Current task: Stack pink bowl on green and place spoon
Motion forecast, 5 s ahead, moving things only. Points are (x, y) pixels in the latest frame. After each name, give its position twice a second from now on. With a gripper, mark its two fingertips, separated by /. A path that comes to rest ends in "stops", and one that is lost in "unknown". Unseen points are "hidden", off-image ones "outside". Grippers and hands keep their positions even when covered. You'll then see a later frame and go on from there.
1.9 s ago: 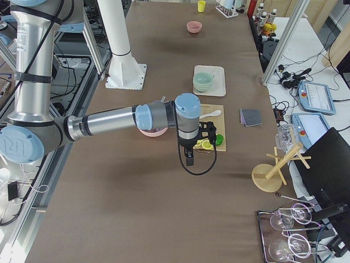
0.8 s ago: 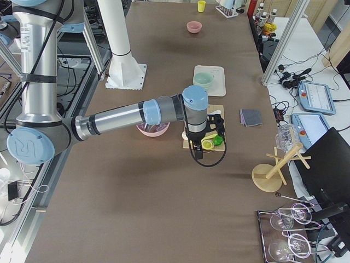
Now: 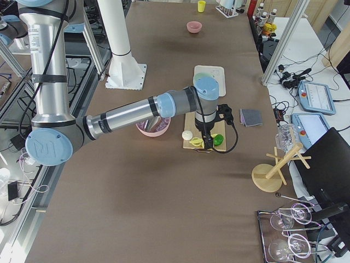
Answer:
small pink bowl: (194, 27) (194, 27) (194, 27) (194, 27) (195, 27) (197, 27) (200, 27) (204, 35) (205, 50) (205, 64) (203, 72)
robot's left gripper: outside (201, 1)/(200, 6) (200, 10)/(198, 15) (198, 17)/(196, 21) (196, 20)/(194, 23) (195, 23)/(195, 23) (198, 22)/(198, 22) (203, 28)/(203, 28) (200, 44)/(200, 45) (200, 60)/(200, 60) (198, 68)/(198, 68)
robot's right gripper: (201, 132)/(207, 148) (200, 128)/(205, 143) (199, 123)/(203, 138) stops

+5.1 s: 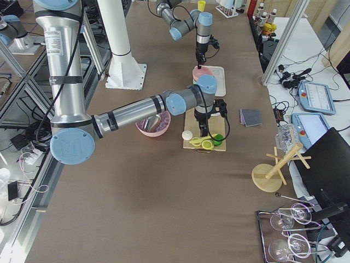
robot's left gripper: (198, 69)/(198, 69) (199, 72)/(199, 72) (198, 72)/(199, 73) (198, 71)/(199, 73) (199, 57)/(202, 63) (201, 27)/(201, 34) (205, 1)/(203, 8) outside outside stops
robot's right gripper: (199, 121)/(202, 136) (199, 121)/(202, 136) (199, 121)/(203, 136) (200, 120)/(204, 134) (201, 117)/(206, 131) (204, 112)/(209, 126) (204, 106)/(211, 119) (202, 102)/(208, 113) (199, 103)/(206, 113) (198, 105)/(204, 115) (199, 107)/(203, 118)

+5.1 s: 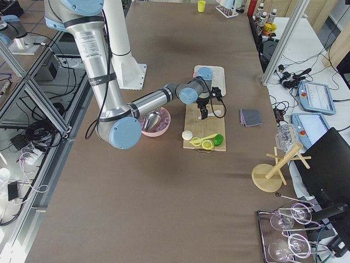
white spoon: (211, 115) (211, 115) (211, 114) (212, 114) (212, 105) (214, 87) (215, 69) (209, 66) (204, 71) (200, 78) (199, 78)
robot's right gripper: (199, 108)/(203, 118) (201, 110)/(205, 120) (202, 113)/(204, 119) (202, 114)/(204, 119) (204, 114)/(205, 116) (210, 96)/(211, 98) (208, 70)/(209, 72) (200, 63)/(200, 64) (197, 71)/(197, 73) (196, 75)/(196, 77) (199, 70)/(199, 77)

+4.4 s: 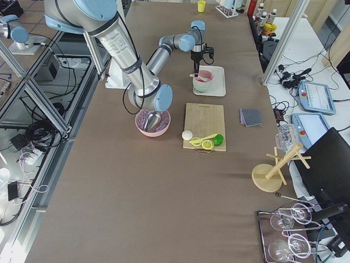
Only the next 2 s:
robot's right gripper: (196, 75)/(196, 77) (198, 71)/(198, 77) (213, 71)/(214, 80) (225, 89)/(228, 101) (222, 119)/(227, 133)

